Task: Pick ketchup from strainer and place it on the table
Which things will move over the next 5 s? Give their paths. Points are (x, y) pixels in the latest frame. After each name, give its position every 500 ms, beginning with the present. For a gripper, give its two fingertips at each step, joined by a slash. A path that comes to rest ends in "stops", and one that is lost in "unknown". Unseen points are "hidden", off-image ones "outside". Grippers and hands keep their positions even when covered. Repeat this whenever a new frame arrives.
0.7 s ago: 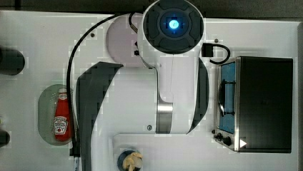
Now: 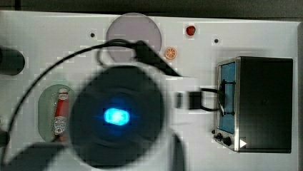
red ketchup bottle: (63, 117) (63, 117) (63, 117) (63, 117) (63, 117) (63, 117) (62, 115) (48, 112) (37, 109) (58, 95) (89, 76)
gripper: (157, 109)/(129, 83) (78, 110)/(49, 100) (38, 122)/(8, 121) (57, 118)/(32, 118) (66, 126)/(44, 126) (70, 122)/(48, 122) (69, 119)/(54, 118) (59, 121)/(43, 119) (35, 119)/(16, 114) (55, 99)/(35, 94) (128, 72)/(112, 62)

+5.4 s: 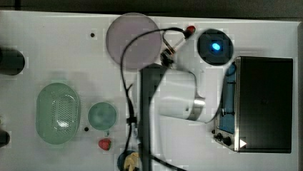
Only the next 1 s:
gripper: (178, 79)/(167, 66) (172, 103)/(161, 91) (158, 106)/(147, 96)

